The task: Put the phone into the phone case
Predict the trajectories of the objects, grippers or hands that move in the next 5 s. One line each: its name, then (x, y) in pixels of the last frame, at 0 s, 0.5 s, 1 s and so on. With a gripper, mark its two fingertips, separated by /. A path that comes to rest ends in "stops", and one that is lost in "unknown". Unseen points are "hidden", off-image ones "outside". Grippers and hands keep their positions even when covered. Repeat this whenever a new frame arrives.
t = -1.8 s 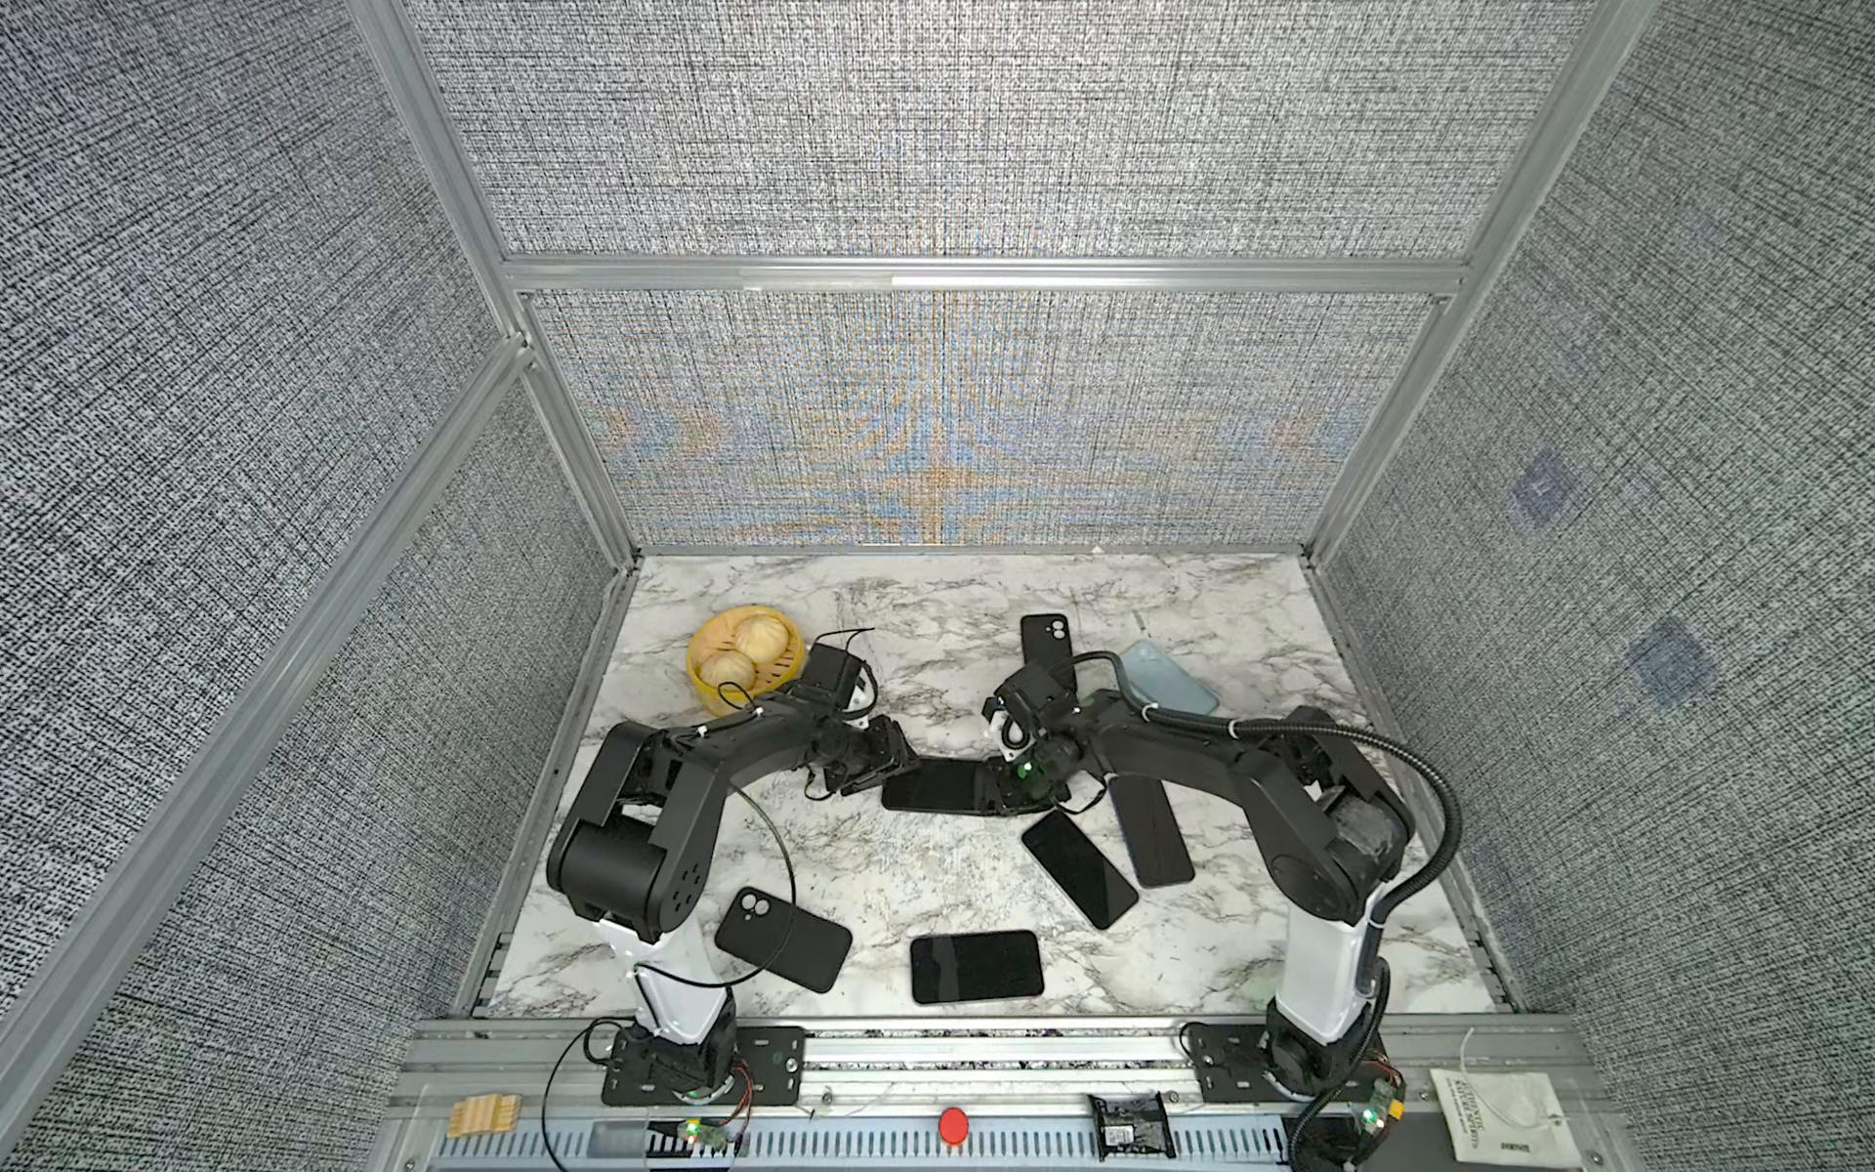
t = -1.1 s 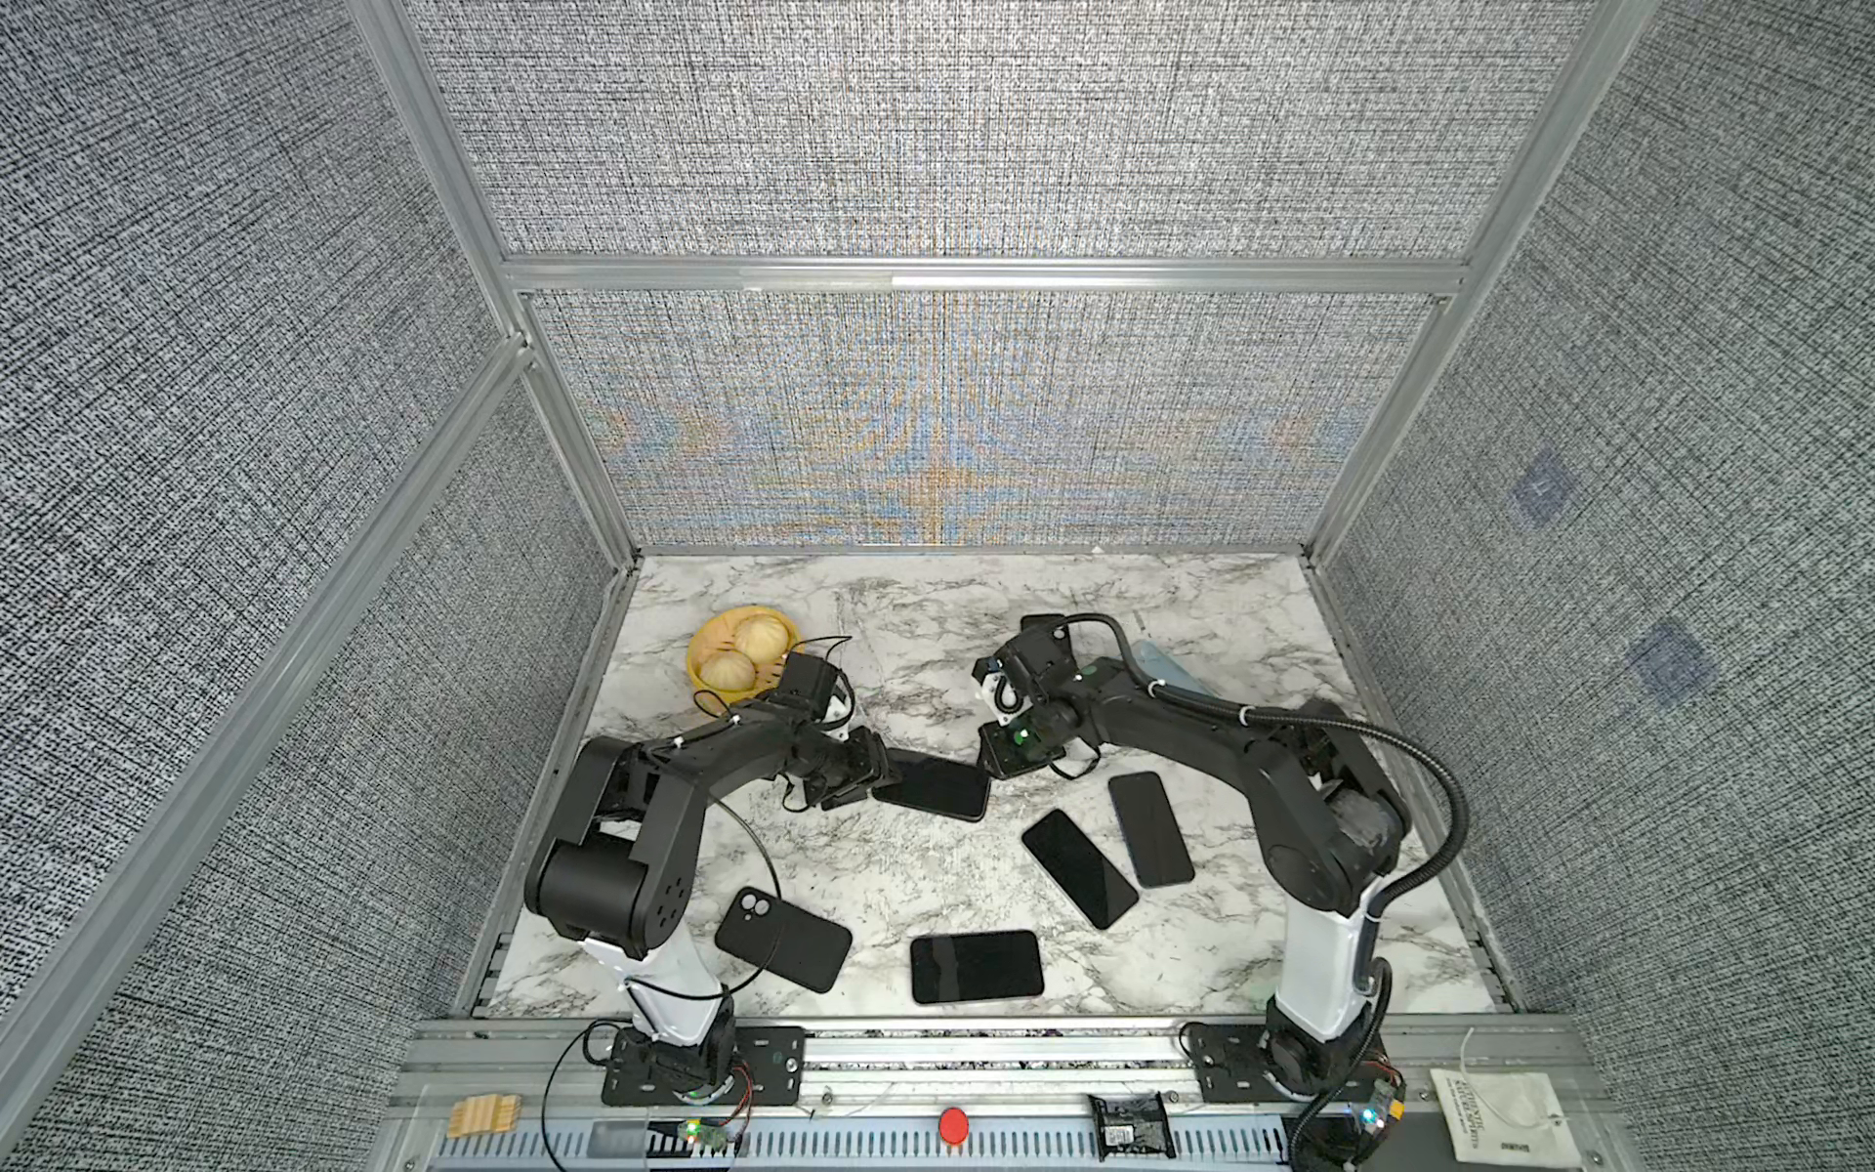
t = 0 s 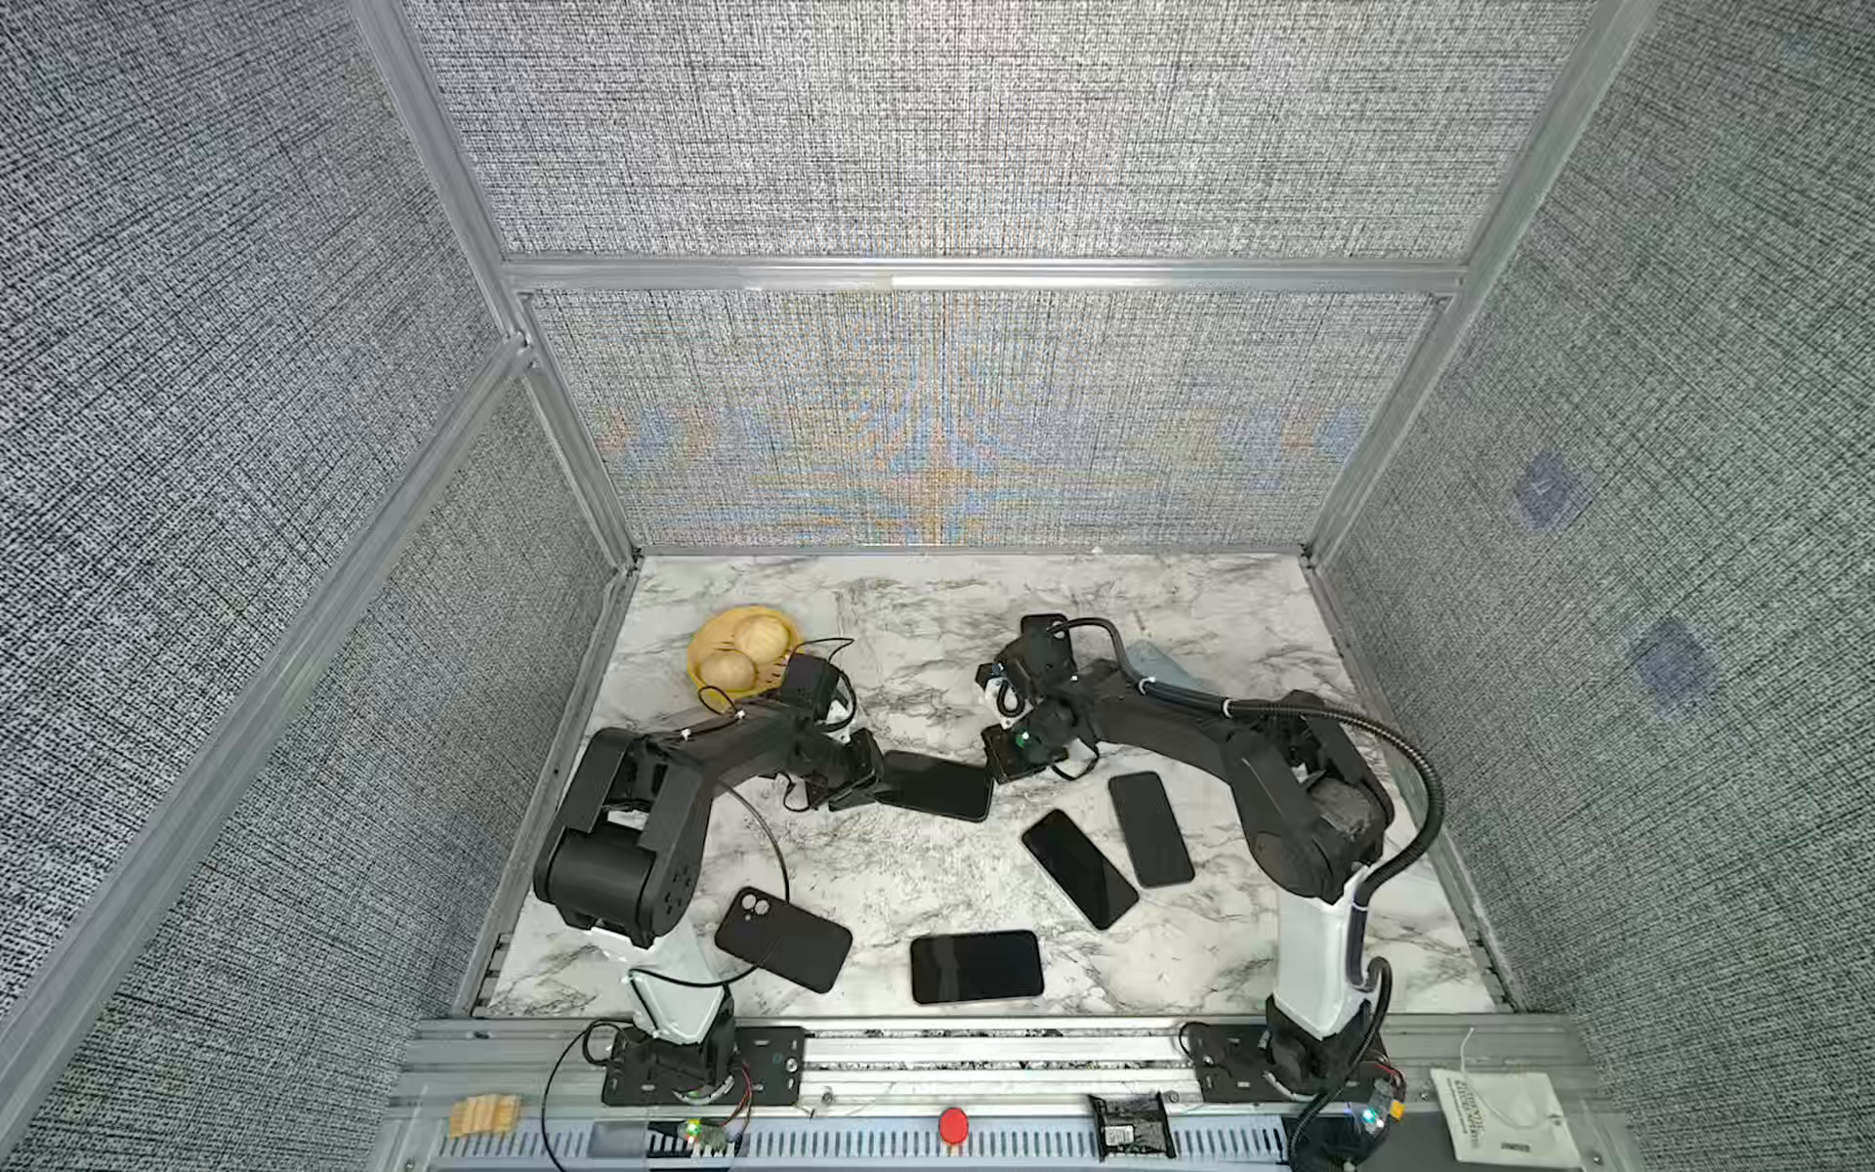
robot's left gripper: (876, 798)/(897, 786) (879, 800)/(899, 788) (886, 791)/(907, 779) (870, 806)/(901, 790) (887, 788)/(908, 778) (893, 789)/(911, 779) (861, 798)/(894, 781) (873, 814)/(902, 798) (904, 756)/(930, 741) (895, 750)/(926, 735) (903, 793)/(932, 779)
robot's right gripper: (988, 774)/(990, 774) (978, 770)/(978, 770) (975, 766)/(977, 765) (1009, 784)/(1020, 780) (1004, 789)/(1017, 785) (1002, 795)/(1007, 794) (995, 803)/(999, 802) (985, 817)/(990, 816) (991, 813)/(999, 812) (1006, 798)/(1021, 794) (996, 798)/(1004, 797)

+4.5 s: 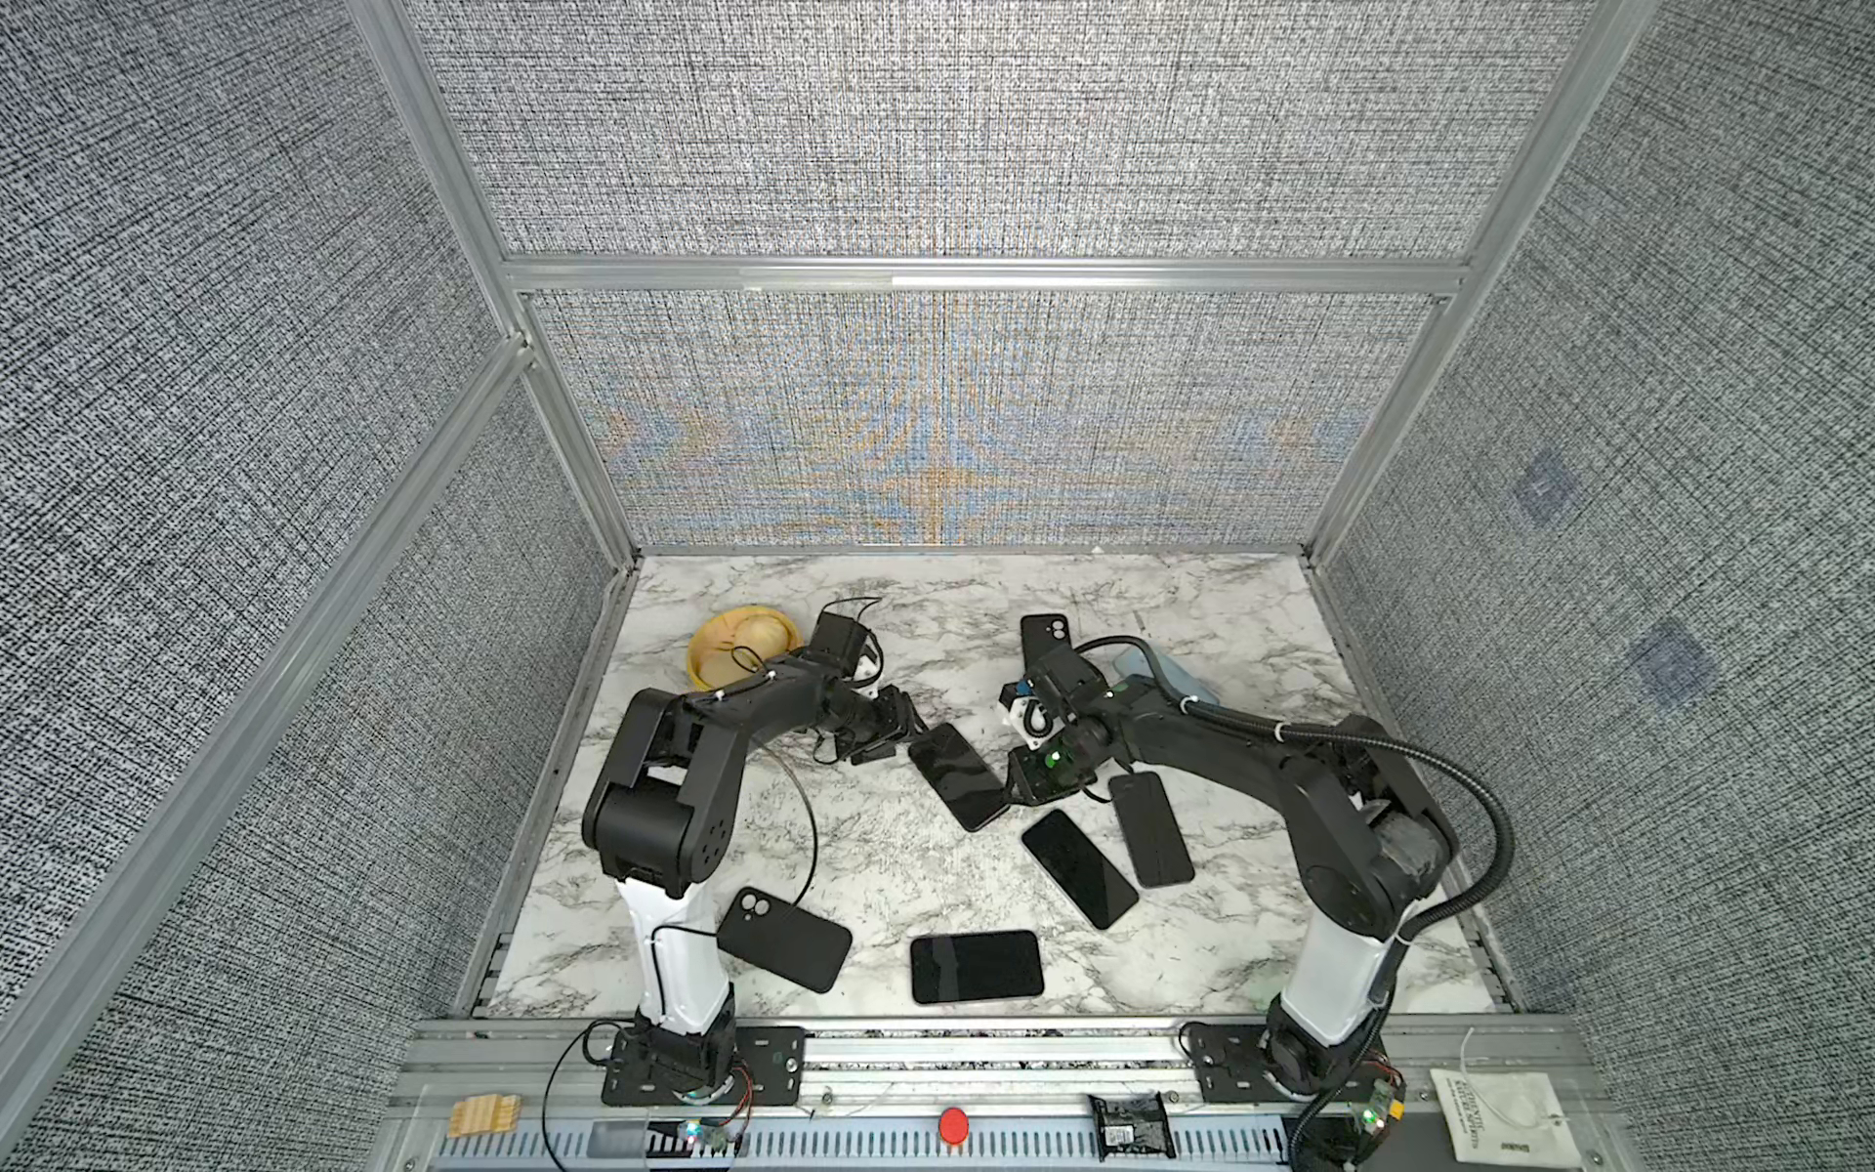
black phone in black case: (958, 776) (955, 776) (952, 776) (950, 777) (955, 779) (958, 779) (958, 779) (958, 779) (956, 779) (925, 711) (884, 664)
robot's left gripper: (895, 750)/(926, 735) (903, 793)/(932, 779) (915, 802)/(935, 791) (923, 800)/(934, 794) (924, 800)/(937, 792) (905, 773)/(955, 771) (930, 770)/(998, 777) (931, 778)/(996, 787) (936, 779)/(985, 786) (900, 707)/(948, 710) (855, 648)/(900, 650)
robot's right gripper: (1006, 798)/(1021, 794) (996, 798)/(1004, 797) (975, 817)/(979, 816) (974, 826)/(976, 826) (975, 818)/(982, 816) (1035, 766)/(1077, 763) (1055, 773)/(1103, 772) (1050, 776)/(1096, 776) stops

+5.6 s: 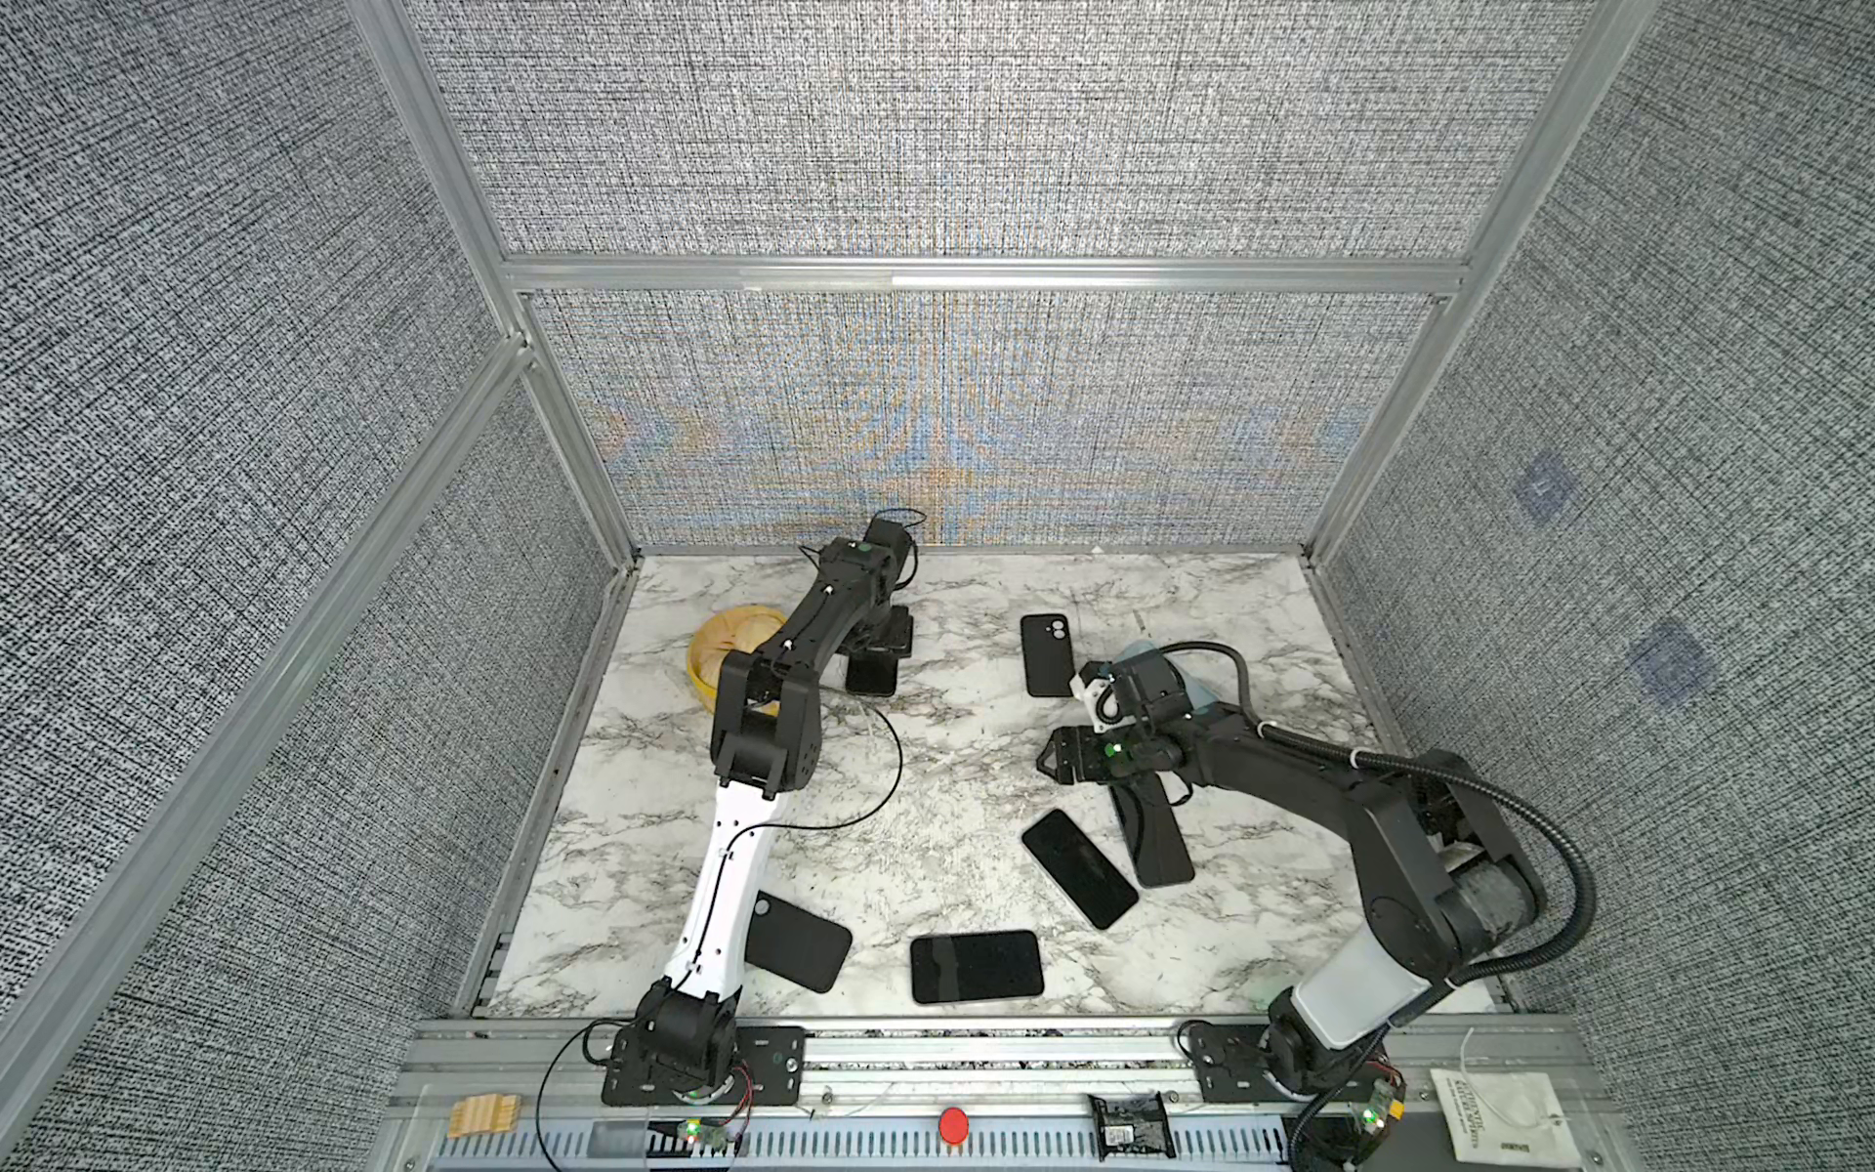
robot's left gripper: (850, 650)/(894, 653) (842, 646)/(892, 648) (843, 623)/(893, 622) (847, 627)/(898, 629) (843, 628)/(894, 631) (854, 640)/(912, 636) (860, 731)/(919, 722) (860, 756)/(919, 743) stops
robot's right gripper: (1040, 765)/(1085, 766) (1037, 750)/(1083, 750) (1042, 730)/(1090, 729) (1042, 738)/(1090, 737) (1043, 738)/(1091, 736) (1057, 705)/(1105, 700) (1057, 779)/(1100, 769) (1058, 739)/(1104, 731) (1063, 651)/(1095, 650) (1068, 653)/(1075, 653) (1067, 665)/(1067, 665)

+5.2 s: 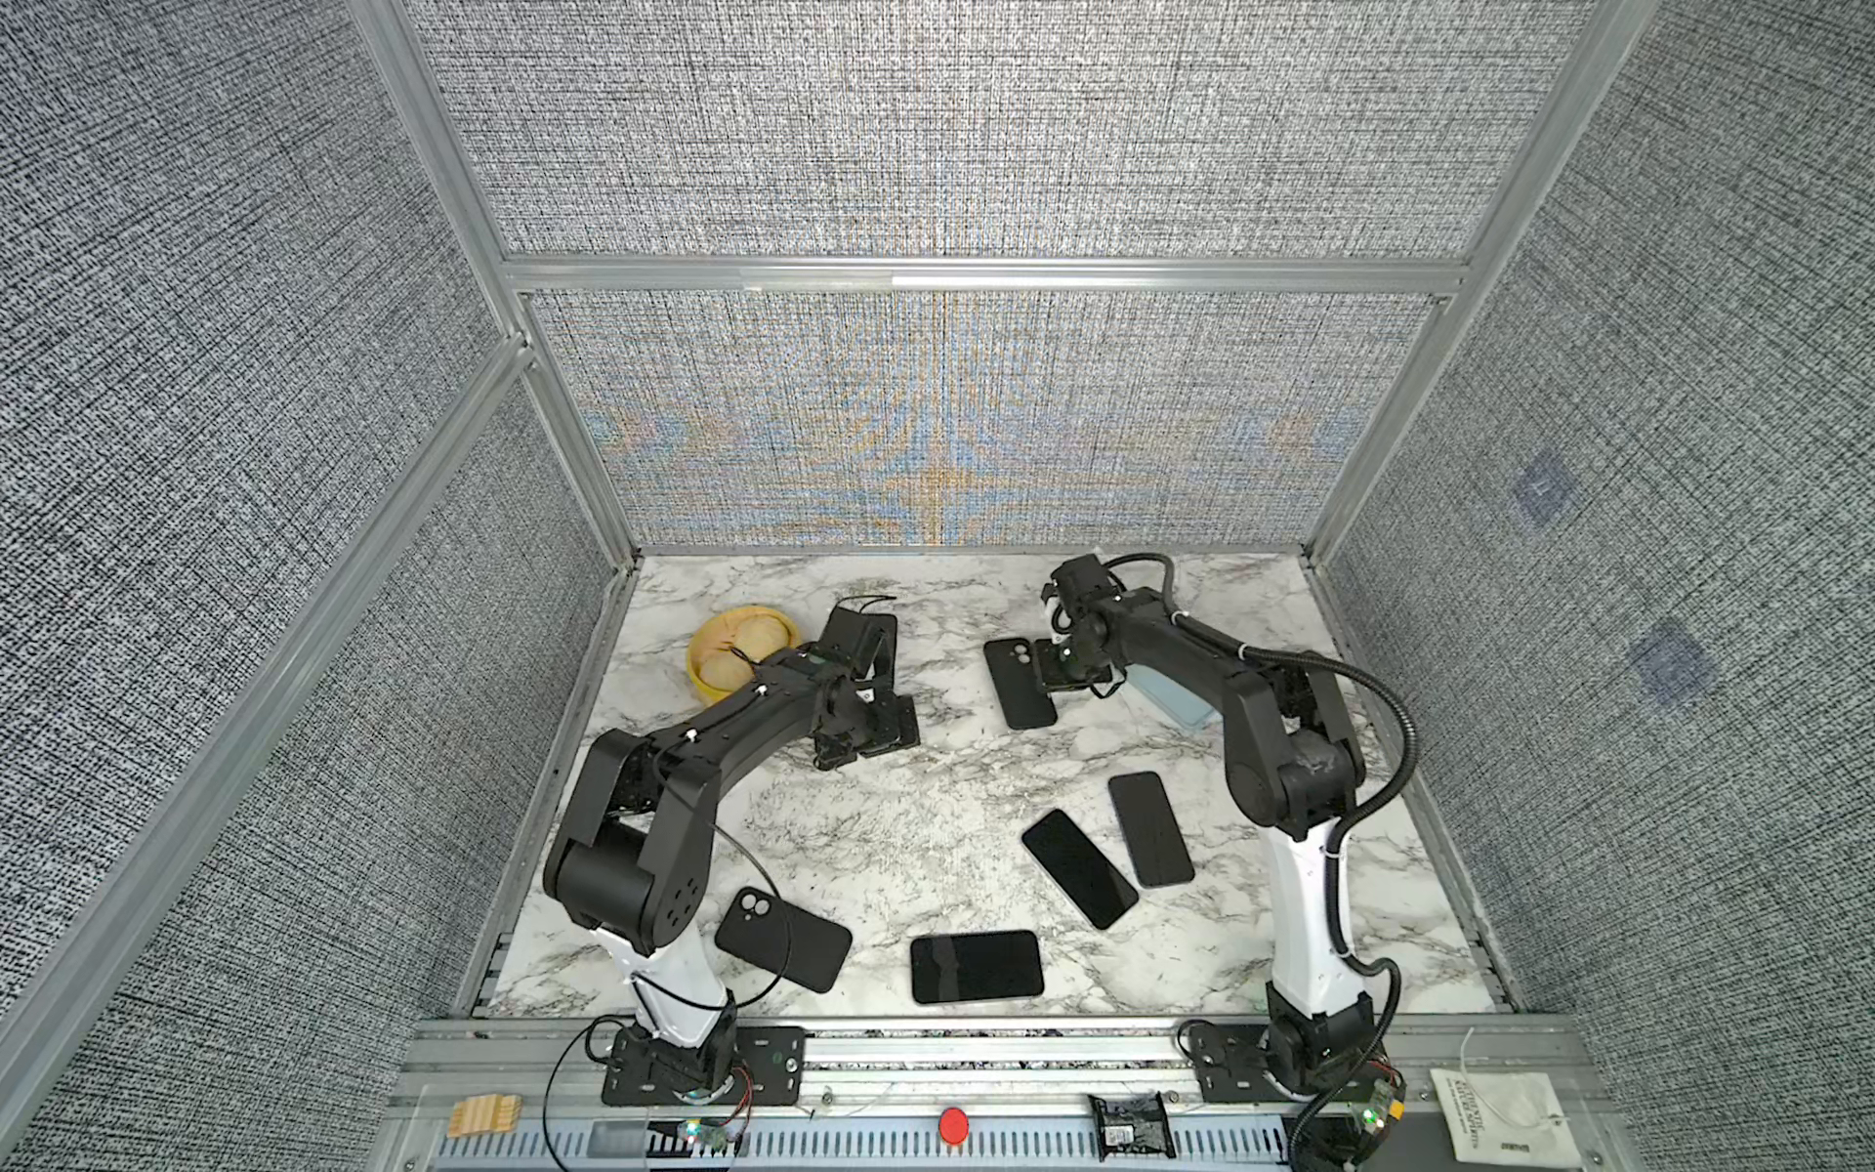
black phone case: (1019, 683) (961, 747) (950, 762) stops
black smartphone: (1078, 867) (1078, 867) (1078, 867) (1078, 867) (1078, 867) (1078, 867) (1052, 839) (1046, 825) (1036, 817) (1032, 812) (1027, 795)
robot's left gripper: (858, 754)/(915, 739) (846, 766)/(903, 748) (844, 761)/(901, 744) (895, 779)/(951, 765) (904, 775)/(959, 760) (904, 777)/(959, 762) (937, 783)/(976, 769) (970, 782)/(993, 770) (985, 777)/(1000, 769) (997, 773)/(999, 771) (991, 762)/(994, 761)
robot's right gripper: (1045, 682)/(1045, 682) (986, 742)/(986, 742) (957, 750)/(991, 737) (1063, 878)/(1111, 856) (1063, 893)/(1115, 870) (1065, 895)/(1114, 873) (1040, 861)/(1084, 841) (1032, 847)/(1074, 830) (1020, 837)/(1061, 820) (1015, 835)/(1056, 819) (1016, 796)/(1065, 770)

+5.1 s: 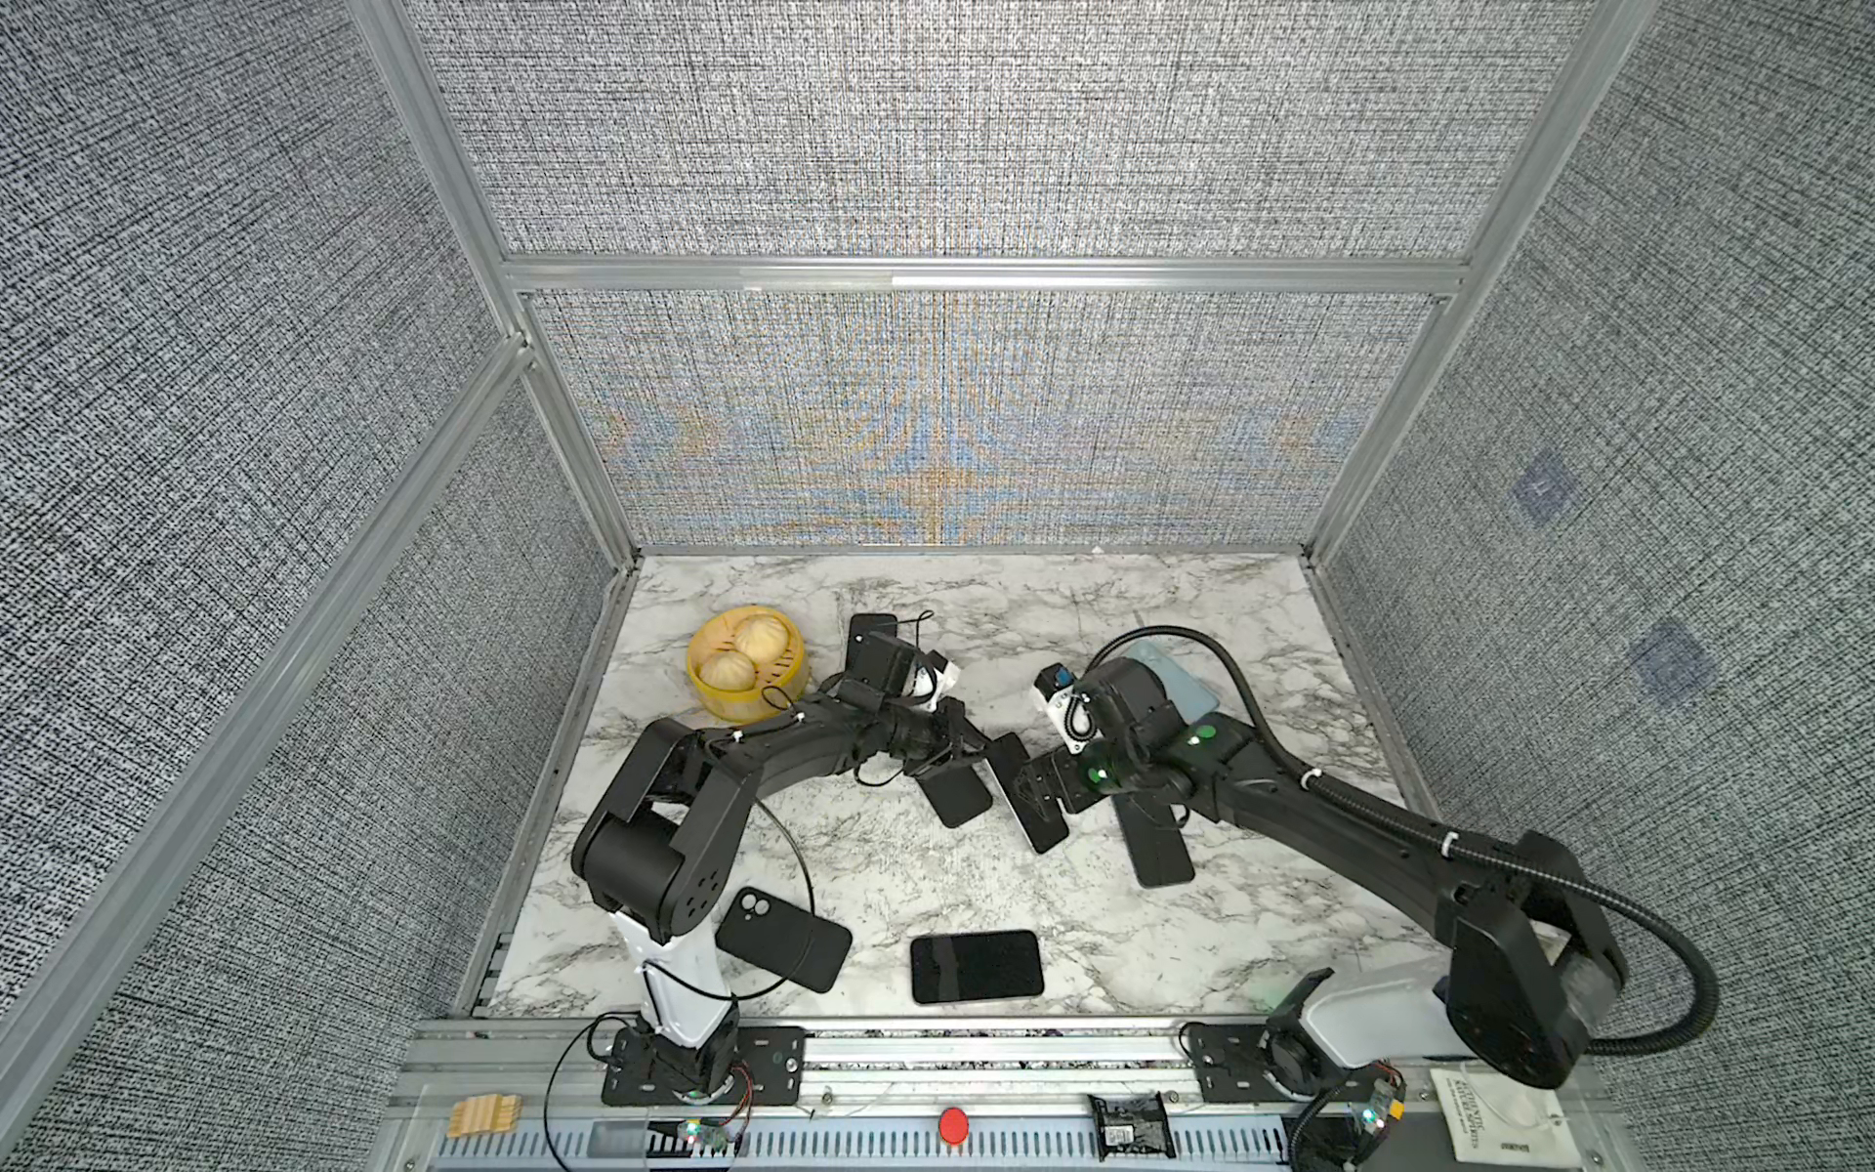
black smartphone: (1025, 791) (1023, 753) (1025, 714) (1025, 693) (1024, 689) (1029, 689) (1054, 717) (1050, 738) (1044, 748) stops
robot's left gripper: (991, 752)/(993, 750) (982, 718)/(985, 716) (977, 691)/(978, 689) (975, 674)/(976, 672) (972, 674)/(972, 671) (967, 683)/(971, 667) (899, 696)/(944, 683) (876, 739)/(917, 747) (896, 732)/(919, 739) (898, 738)/(902, 740) (888, 765)/(888, 765)
robot's right gripper: (1018, 787)/(1069, 760) (1048, 773)/(1100, 756) (1049, 741)/(1082, 753) (1076, 723)/(1087, 739) (1060, 706)/(1061, 711) (1066, 698)/(1066, 700) (1094, 732)/(1095, 735) (1091, 742)/(1092, 743) (1085, 756)/(1086, 757) stops

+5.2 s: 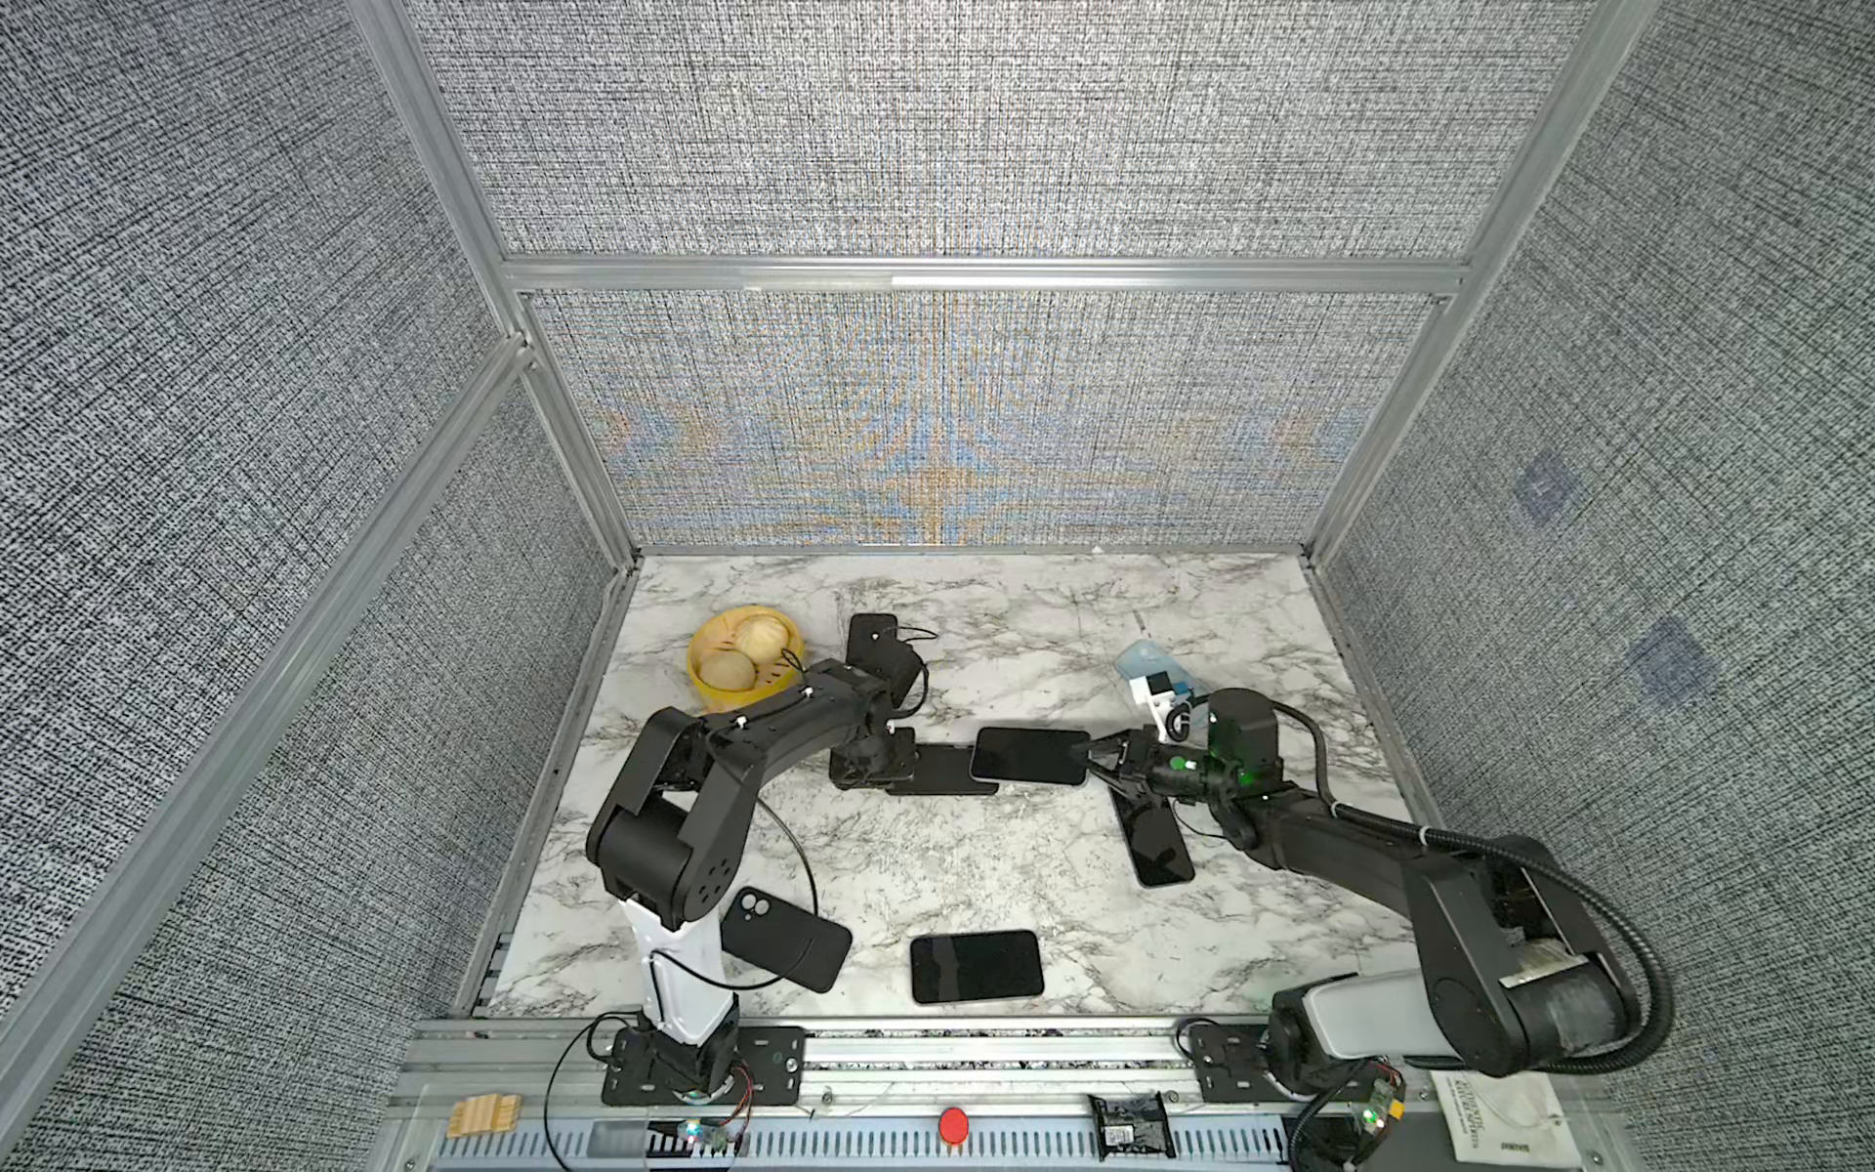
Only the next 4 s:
black smartphone: (1031, 753) (1006, 758) (983, 764) (966, 770) (955, 774) (948, 774) (944, 776) (952, 779) (959, 779)
robot's right gripper: (1070, 751)/(1071, 753) (1045, 751)/(1046, 753) (1023, 749)/(1025, 751) (1003, 754)/(1005, 756) (996, 760)/(998, 762) (988, 764)/(990, 766) (983, 768)/(984, 770) (982, 770)/(994, 778) (991, 761)/(1015, 771)

